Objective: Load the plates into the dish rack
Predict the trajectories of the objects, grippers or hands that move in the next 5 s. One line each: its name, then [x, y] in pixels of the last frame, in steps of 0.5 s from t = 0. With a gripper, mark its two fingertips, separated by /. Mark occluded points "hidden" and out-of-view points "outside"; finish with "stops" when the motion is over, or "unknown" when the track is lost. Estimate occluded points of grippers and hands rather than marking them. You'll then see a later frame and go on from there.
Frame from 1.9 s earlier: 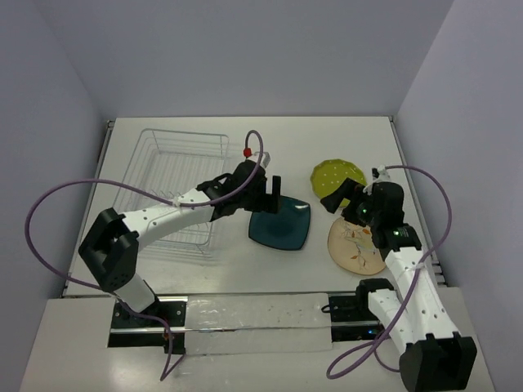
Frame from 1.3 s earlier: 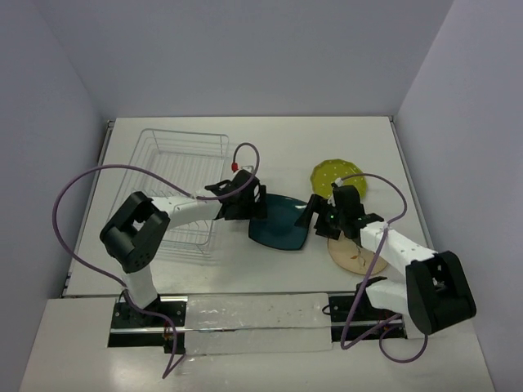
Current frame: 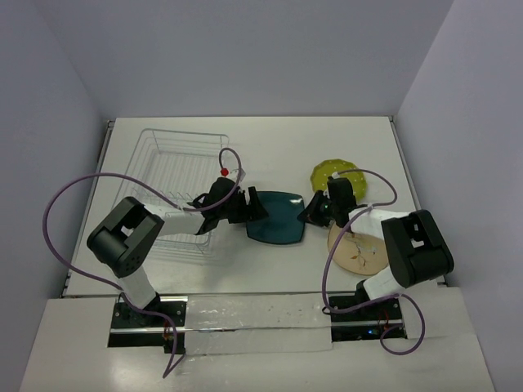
dark teal square plate: [275, 217] [280, 209] [286, 202] [293, 204] [287, 204] [280, 207] [278, 203] [282, 202] [279, 189] [230, 153] [154, 155]
robot's left gripper: [252, 217]/[269, 215] [269, 223]/[281, 221] [278, 212]/[285, 212] [282, 209]/[287, 210] [276, 214]/[290, 216] [268, 218]/[288, 221] [263, 213]/[275, 213] [265, 211]/[265, 211] [261, 199]/[261, 199] [195, 155]/[195, 155] [135, 167]/[135, 167]
robot's right gripper: [299, 218]/[302, 220] [298, 214]/[301, 216] [301, 216]/[301, 216] [301, 223]/[301, 223] [297, 221]/[298, 221] [295, 220]/[296, 220] [295, 219]/[296, 219] [298, 220]/[299, 221] [306, 199]/[318, 201] [311, 203]/[327, 206] [310, 200]/[331, 205]

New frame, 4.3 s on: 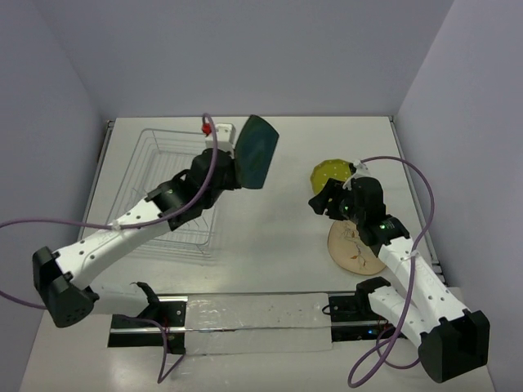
dark teal square plate: [256, 152] [179, 154] [144, 164] [138, 180] [139, 191] [146, 187] [147, 192] [151, 197] stops
robot's left gripper: [237, 166]/[237, 166] [130, 160]/[130, 160] [135, 187]/[135, 187] [127, 193]/[127, 193] [125, 205]/[125, 205] [131, 196]/[131, 196] [135, 198]/[135, 198] [139, 202]/[139, 202] [134, 202]/[145, 202] [107, 190]/[142, 186] [136, 129]/[168, 120]
robot's right gripper: [310, 201]/[325, 204] [309, 201]/[331, 205] [308, 200]/[330, 205] [303, 205]/[324, 209] [300, 206]/[320, 210] [300, 207]/[320, 211] [301, 208]/[321, 212] [301, 209]/[321, 213] [301, 209]/[321, 214] [302, 209]/[323, 213] [329, 186]/[350, 197]

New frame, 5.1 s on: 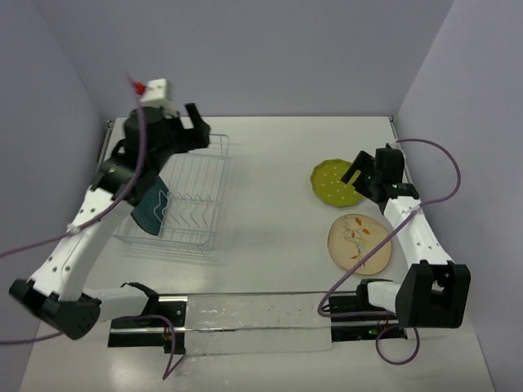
green polka-dot plate: [338, 182] [338, 182] [338, 182] [331, 182] [322, 186] [318, 193] [311, 198] [307, 201] [307, 200] [294, 196] [266, 182]
robot's left gripper: [178, 130]/[209, 127] [251, 157]/[277, 162] [264, 164]/[289, 172] [266, 169]/[290, 178] [270, 178]/[294, 178] [275, 202]/[297, 194] [283, 217]/[302, 204] [292, 215]/[298, 210] [294, 210]/[298, 207] [279, 198]/[285, 197] [263, 164]/[269, 166]
robot's right gripper: [345, 177]/[365, 191] [366, 185]/[384, 199] [358, 192]/[370, 201] [354, 193]/[357, 195] [339, 206]/[340, 207] [331, 210]/[332, 211] [324, 216]/[324, 217] [319, 222]/[320, 223] [320, 224]/[321, 225] [319, 198]/[329, 209] [329, 192]/[341, 201]

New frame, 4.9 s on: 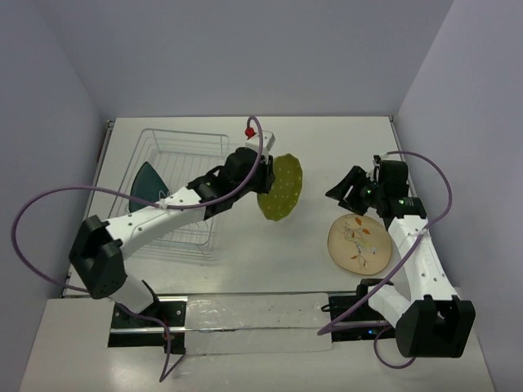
green polka-dot plate: [279, 187] [214, 162] [166, 174] [163, 189] [167, 197] stops
beige leaf-pattern plate: [360, 244] [360, 244] [360, 244] [360, 244] [360, 244] [360, 244] [360, 244] [360, 244] [360, 244] [352, 241] [345, 239]
robot's left gripper: [268, 174]/[274, 176] [208, 141]/[215, 143] [147, 159]/[154, 160] [151, 175]/[158, 177] [158, 180]/[165, 181] [163, 189]/[170, 191] [153, 185]/[180, 188] [158, 142]/[190, 139] [247, 153]/[273, 159] [287, 192]/[308, 197] [306, 229]/[326, 233]
robot's right gripper: [327, 193]/[339, 202] [334, 195]/[348, 203] [336, 194]/[358, 208] [339, 195]/[361, 210] [341, 198]/[363, 212] [343, 198]/[365, 213] [345, 199]/[367, 216] [371, 213]/[389, 235] [393, 230]/[402, 257] [374, 226]/[384, 251] [361, 221]/[373, 244]

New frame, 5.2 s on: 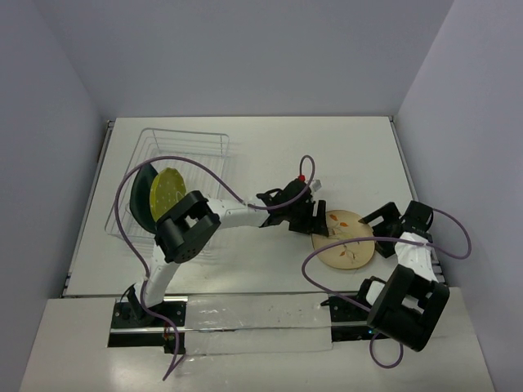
beige leaf-pattern plate: [343, 239] [342, 239] [341, 238] [339, 232] [331, 213] [290, 185] [250, 182] [210, 182] [189, 183] [191, 188] [195, 202]
robot's left gripper: [310, 233]/[328, 235] [316, 232]/[328, 232] [323, 241]/[325, 241] [321, 236]/[322, 236] [311, 211]/[312, 211] [273, 184]/[274, 184] [237, 137]/[238, 137] [178, 158]/[179, 158] [172, 186]/[174, 186] [175, 190]/[176, 190] [183, 200]/[184, 200]
robot's right gripper: [360, 221]/[372, 244] [357, 219]/[369, 241] [355, 217]/[367, 238] [355, 217]/[369, 238] [347, 195]/[361, 211] [358, 182]/[376, 197] [366, 188]/[388, 204] [366, 191]/[389, 208] [362, 194]/[385, 210] [358, 194]/[381, 210] [355, 195]/[379, 210]

